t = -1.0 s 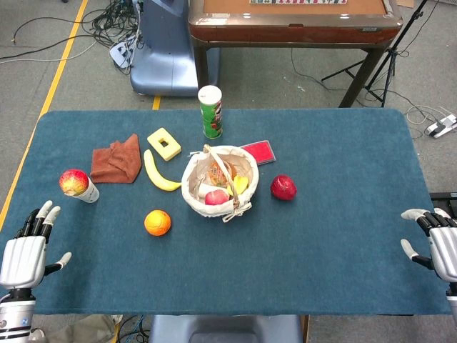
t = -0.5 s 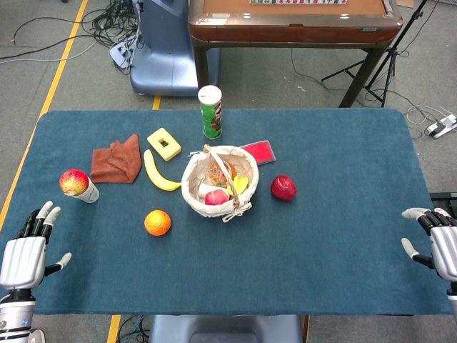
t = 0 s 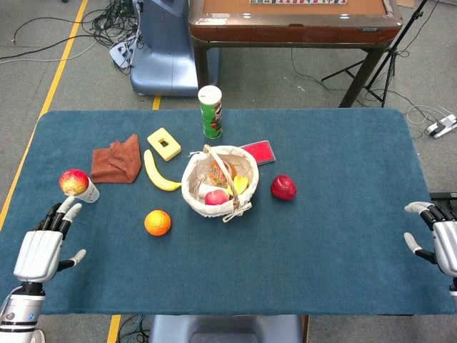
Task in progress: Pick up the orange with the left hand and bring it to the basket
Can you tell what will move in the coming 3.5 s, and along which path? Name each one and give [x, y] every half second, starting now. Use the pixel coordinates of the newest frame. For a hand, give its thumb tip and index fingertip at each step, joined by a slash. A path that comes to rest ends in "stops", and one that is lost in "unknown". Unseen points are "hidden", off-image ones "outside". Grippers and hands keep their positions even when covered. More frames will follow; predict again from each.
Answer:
orange: [157, 223] [157, 223] [158, 223] [160, 223] [160, 222] [160, 206] [181, 193] [198, 186]
left robot hand: [84, 251]/[80, 205] [126, 252]/[136, 210] [151, 248]/[169, 209] [162, 241]/[178, 206] [159, 236]/[171, 208] [161, 221]/[169, 191] [180, 209]/[188, 177] [184, 204]/[196, 164]

